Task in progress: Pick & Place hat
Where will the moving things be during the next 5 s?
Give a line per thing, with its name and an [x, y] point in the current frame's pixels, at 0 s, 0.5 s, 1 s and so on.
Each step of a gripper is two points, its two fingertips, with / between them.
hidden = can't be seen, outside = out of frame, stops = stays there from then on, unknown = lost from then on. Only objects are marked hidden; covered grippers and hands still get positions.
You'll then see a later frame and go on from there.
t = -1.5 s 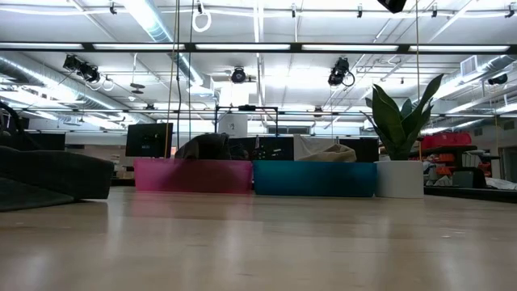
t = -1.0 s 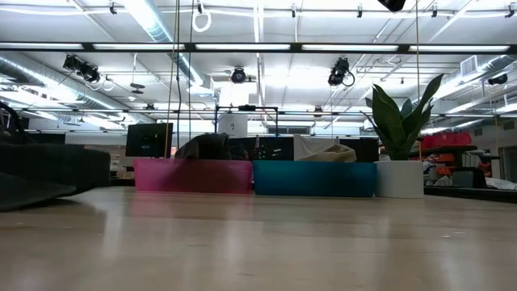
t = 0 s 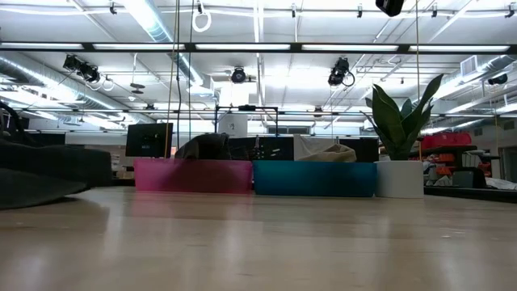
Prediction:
black baseball cap: [43, 173] [46, 176] [46, 176] [46, 176] [46, 176] [47, 175] [111, 89] [206, 29] [218, 47] [229, 62] [227, 77]
robot's left gripper: outside outside [24, 72]/[27, 75] [21, 105]/[43, 121] outside/[15, 171] [15, 165]/[15, 165] [118, 71]/[118, 71] [198, 14]/[198, 14] [209, 41]/[208, 41] [221, 52]/[221, 53] [220, 64]/[220, 64]

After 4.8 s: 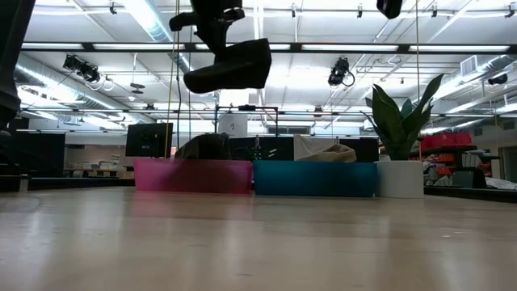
black baseball cap: [233, 68] [217, 90] [201, 111] [194, 125] [207, 137] [204, 141] [201, 145] [199, 150] stops
robot's left gripper: [224, 59]/[224, 59] [211, 84]/[211, 84] [192, 96]/[192, 96] [188, 118]/[188, 118] [195, 132]/[195, 132] [178, 149]/[178, 149] [174, 155]/[174, 155] [179, 160]/[179, 160] [183, 164]/[183, 164] [189, 153]/[183, 157] [199, 127]/[188, 135]
robot's right gripper: outside outside outside outside/[340, 10] outside/[341, 16] [324, 7]/[332, 28] stops

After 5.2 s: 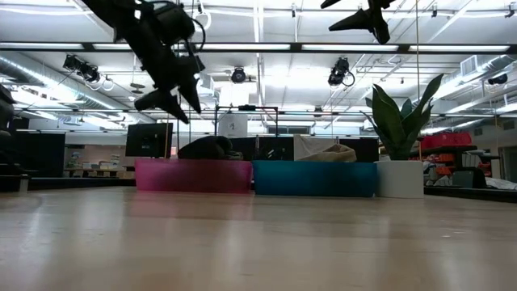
robot's left gripper: [201, 112]/[190, 122] [212, 81]/[207, 89] [241, 24]/[241, 13] outside outside outside outside outside outside outside outside
robot's right gripper: [321, 6]/[329, 27] [322, 6]/[329, 27] [347, 19]/[353, 37] [362, 16]/[364, 33] [362, 14]/[364, 32] [362, 12]/[364, 31] stops

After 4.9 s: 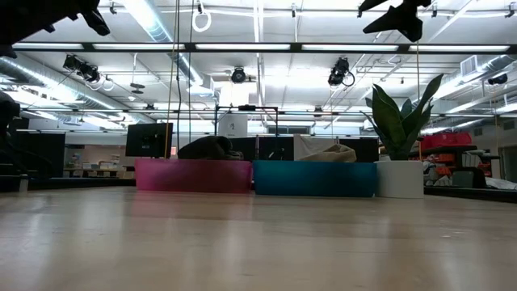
robot's left gripper: outside outside [130, 3]/[129, 3] outside [129, 4]/[129, 4] [135, 31]/[135, 31] [137, 65]/[137, 65] [136, 73]/[136, 72] [137, 71]/[137, 70] [137, 66]/[137, 66] [137, 66]/[137, 66]
robot's right gripper: [360, 9]/[364, 30] [360, 9]/[364, 31] [360, 10]/[364, 31] [360, 10]/[364, 31] [360, 10]/[364, 31] [360, 10]/[364, 31] [361, 12]/[366, 33] [361, 12]/[366, 34] [362, 14]/[365, 32] outside outside

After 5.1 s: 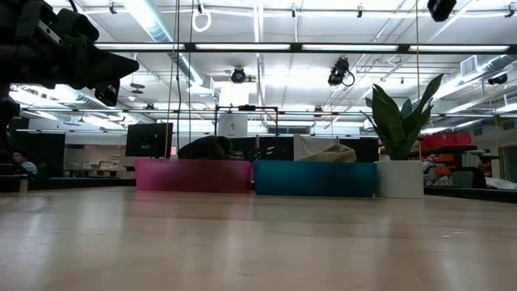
robot's right gripper: outside outside outside outside outside [426, 8]/[423, 11] [417, 36]/[417, 36] [414, 67]/[414, 67] [414, 75]/[414, 75] stops

